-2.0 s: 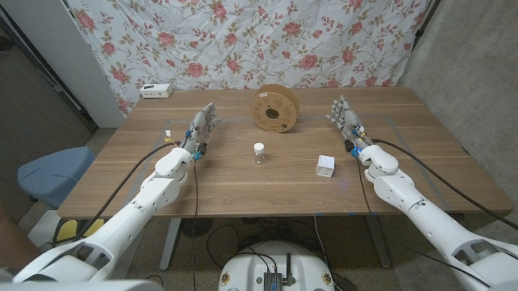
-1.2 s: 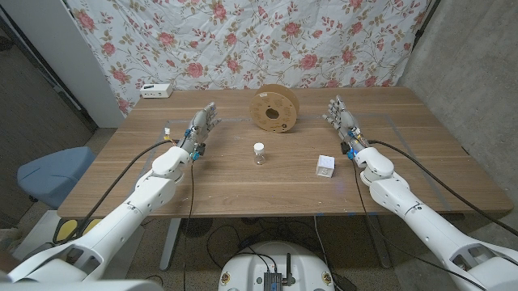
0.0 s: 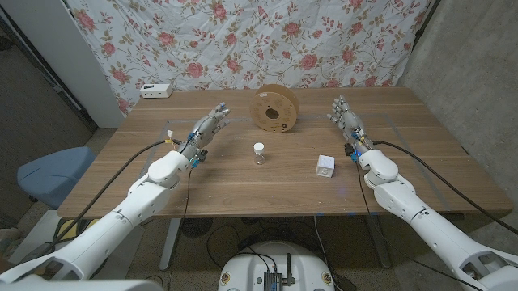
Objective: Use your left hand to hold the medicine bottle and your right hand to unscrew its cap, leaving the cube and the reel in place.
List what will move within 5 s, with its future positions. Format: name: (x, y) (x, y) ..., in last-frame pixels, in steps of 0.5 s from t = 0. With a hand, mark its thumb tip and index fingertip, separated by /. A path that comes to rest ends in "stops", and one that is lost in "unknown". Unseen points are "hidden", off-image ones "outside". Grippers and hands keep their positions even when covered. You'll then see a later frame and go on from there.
left robot hand: (229, 122)/(224, 103) (236, 117)/(231, 104) (242, 124)/(236, 108) (246, 134)/(238, 110) (250, 140)/(239, 113) (254, 146)/(242, 117) (258, 150)/(245, 121) (259, 154)/(247, 124) (260, 157)/(249, 127) (261, 159)/(250, 129) (261, 160)/(251, 131)
right robot hand: (327, 115)/(341, 96) (329, 115)/(342, 95) (330, 115)/(343, 96) (331, 116)/(344, 97) (332, 117)/(344, 98) (333, 117)/(345, 99) (333, 117)/(345, 99) (334, 117)/(346, 99) (335, 117)/(348, 100) (336, 118)/(349, 101) (338, 118)/(351, 102)

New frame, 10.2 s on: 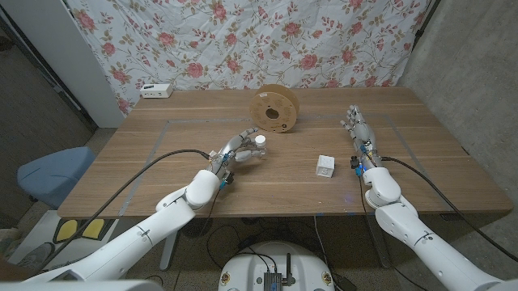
clear medicine bottle with white cap: (261, 146) (263, 144) (265, 142) (267, 141) (271, 140) (275, 140) (279, 140) (282, 139) (285, 138) (290, 137) (293, 137)
left robot hand: (265, 152)/(258, 129) (268, 149)/(260, 127) (270, 148)/(262, 125) (272, 147)/(264, 124) (276, 146)/(269, 123) (281, 147)/(274, 124) (284, 146)/(278, 125) (286, 145)/(281, 125) (290, 145)/(284, 123) (293, 144)/(287, 123) (296, 143)/(291, 122)
right robot hand: (341, 121)/(355, 105) (339, 121)/(352, 104) (337, 120)/(347, 103) (335, 118)/(341, 100) (332, 114)/(332, 97) (323, 105)/(326, 97) (313, 104)/(322, 98) (305, 109)/(316, 100) (299, 115)/(310, 101) (297, 118)/(303, 103) (294, 123)/(299, 108)

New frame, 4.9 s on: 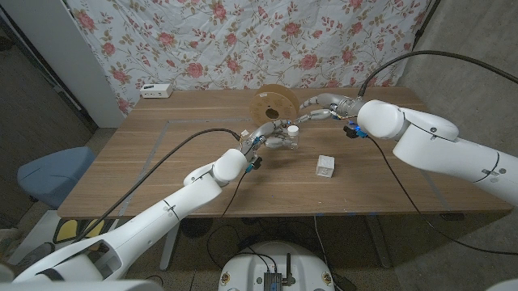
right robot hand: (295, 122)/(299, 107) (294, 126)/(298, 111) (294, 129)/(297, 115) (294, 132)/(296, 118) (295, 133)/(296, 120) (296, 133)/(297, 121) stops

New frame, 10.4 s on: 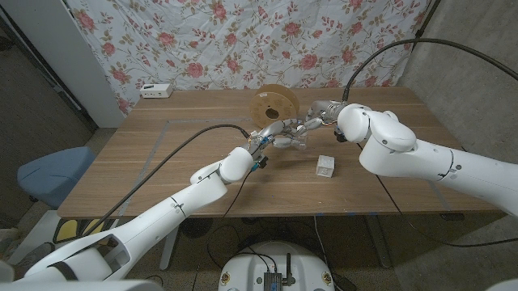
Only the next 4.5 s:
right robot hand: (295, 133)/(307, 124) (294, 133)/(307, 124) (294, 133)/(308, 124) (296, 133)/(307, 124) (298, 134)/(307, 124) (301, 134)/(306, 124) (304, 133)/(304, 123) stops

